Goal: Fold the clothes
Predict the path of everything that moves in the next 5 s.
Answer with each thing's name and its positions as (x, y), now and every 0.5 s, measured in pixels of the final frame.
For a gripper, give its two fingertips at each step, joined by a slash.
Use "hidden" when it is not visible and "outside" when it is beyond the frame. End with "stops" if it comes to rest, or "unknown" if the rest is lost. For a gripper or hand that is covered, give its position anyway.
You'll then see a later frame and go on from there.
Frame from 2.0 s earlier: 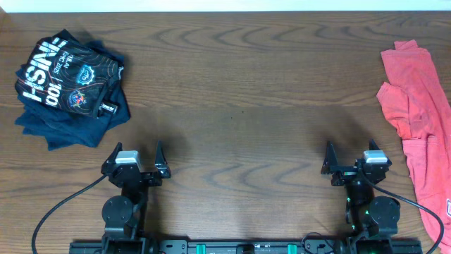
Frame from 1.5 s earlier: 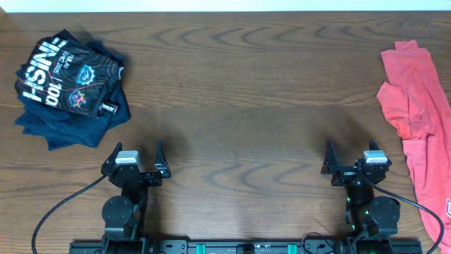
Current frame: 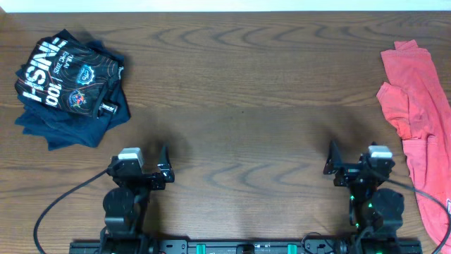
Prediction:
red printed T-shirt: (424, 131) (424, 131) (424, 131) (424, 131) (410, 123) (388, 110) (351, 106) (331, 107) stops
robot's left gripper: (132, 147)/(166, 146) (136, 140)/(171, 138) (140, 147)/(174, 145) (141, 148)/(174, 145) (141, 148)/(174, 145) (141, 147)/(174, 145) (141, 148)/(174, 145) (141, 140)/(175, 137) (180, 124)/(210, 126) (231, 120)/(255, 127) (260, 114)/(270, 116)
robot's right gripper: (332, 142)/(370, 143) (330, 127)/(368, 130) (381, 126)/(415, 145) (426, 154)/(446, 178) (434, 163)/(434, 163) (348, 109)/(348, 109) (259, 104)/(261, 104) (269, 103)/(300, 98) (338, 116)/(373, 126) (353, 126)/(387, 139) (351, 127)/(385, 140)

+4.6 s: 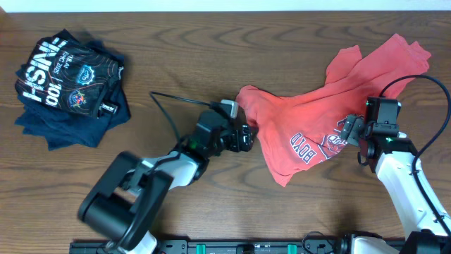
red printed T-shirt: (331, 107) (333, 107) (332, 105) (312, 113) (296, 118) (296, 118) (298, 114) (300, 111) (294, 107) (286, 100) (284, 100)
robot's left gripper: (235, 124)/(259, 130) (265, 112)/(268, 112) (259, 100)/(259, 101) (231, 118)/(232, 118) (225, 123)/(226, 123) (225, 124)/(225, 125) (205, 101)/(206, 102) (179, 110)/(180, 110) (175, 49)/(176, 49) (172, 47)/(195, 47) (192, 127)/(222, 125)
robot's right gripper: (352, 126)/(387, 139) (351, 127)/(385, 140) (349, 126)/(384, 139) (341, 112)/(373, 123) (328, 104)/(350, 112) (336, 101)/(336, 101) (384, 77)/(384, 77) (440, 89)/(440, 89) (409, 64)/(409, 64) (377, 69)/(394, 76) (353, 111)/(379, 124)

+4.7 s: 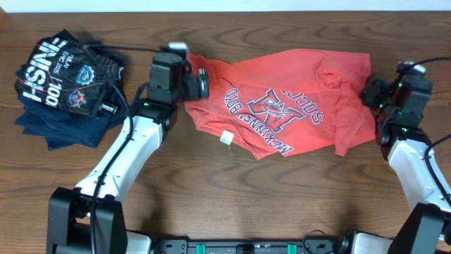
red printed T-shirt: (284, 100) (284, 100) (284, 100) (284, 100) (283, 101) (261, 105) (247, 108) (243, 107) (242, 103) (262, 91) (274, 90)
robot's left gripper: (174, 80)/(206, 81) (209, 135)/(238, 135) (236, 151)/(266, 152) (252, 157)/(271, 156) (260, 155)/(261, 155) (181, 115)/(184, 114) (178, 143)/(206, 137) (199, 138)/(224, 134) (212, 138)/(215, 137) (220, 139)/(221, 139) (221, 120)/(222, 120)
robot's right gripper: (367, 81)/(389, 92) (353, 124)/(376, 136) (356, 127)/(381, 139) (355, 127)/(381, 139) (355, 128)/(381, 140) (355, 128)/(381, 140) (335, 131)/(359, 140) (294, 143)/(316, 144) (306, 136)/(306, 136) (358, 70)/(358, 70) (362, 90)/(362, 90)

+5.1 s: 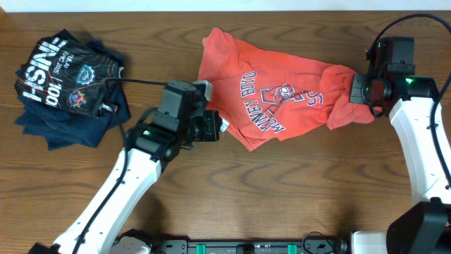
red printed T-shirt: (276, 91) (276, 90) (276, 90) (275, 95) (275, 102) (274, 108) (267, 108) (264, 109) (262, 109) (259, 109) (264, 109)
robot's left gripper: (224, 122)/(224, 122) (262, 137)/(275, 139) (278, 139)/(290, 141) (281, 130)/(282, 130) (255, 124)/(256, 124) (203, 84)/(219, 83) (198, 120)/(215, 119) (197, 127)/(213, 126) (211, 131)/(212, 131) (204, 125)/(205, 125) (195, 120)/(196, 120)
robot's right gripper: (362, 90)/(362, 90) (362, 92)/(362, 92) (362, 92)/(362, 92) (362, 93)/(362, 93) (353, 118)/(353, 118) (349, 101)/(367, 104) (342, 112)/(360, 115) (338, 112)/(355, 114) (336, 112)/(353, 114) (321, 112)/(338, 112) (284, 124)/(292, 123)

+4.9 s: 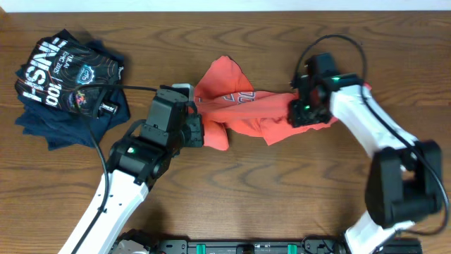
red printed T-shirt: (264, 109) (266, 110) (268, 115) (273, 123) (274, 124) (275, 123) (270, 116) (262, 109) (269, 116) (274, 124) (271, 124)
robot's left gripper: (196, 119)/(196, 119) (194, 122)/(195, 122) (191, 123)/(192, 123) (191, 121)/(192, 121) (191, 121)/(191, 121) (191, 121)/(191, 121) (190, 119)/(191, 119) (162, 92)/(163, 92) (176, 102)/(177, 102) (215, 101)/(216, 102) (196, 76)/(230, 83)
robot's right gripper: (287, 121)/(300, 119) (302, 130)/(302, 130) (362, 131)/(368, 133) (332, 150)/(341, 152) (313, 178)/(343, 193) (329, 171)/(329, 171) (338, 144)/(338, 144) (387, 89)/(387, 89) (405, 89)/(405, 89) (389, 96)/(389, 96) (384, 100)/(384, 100)

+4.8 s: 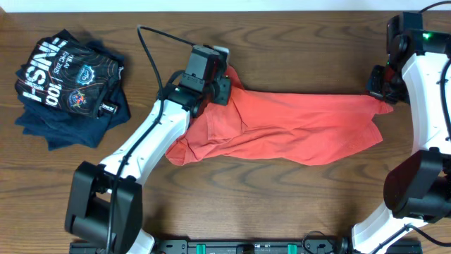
robot's left gripper: (216, 78)/(229, 82) (197, 110)/(230, 113) (231, 131)/(260, 129) (237, 137)/(263, 124) (230, 124)/(256, 110) (232, 126)/(258, 114) (233, 130)/(256, 120) (230, 127)/(250, 117) (238, 122)/(247, 117) (241, 119)/(241, 119) (175, 88)/(176, 88)

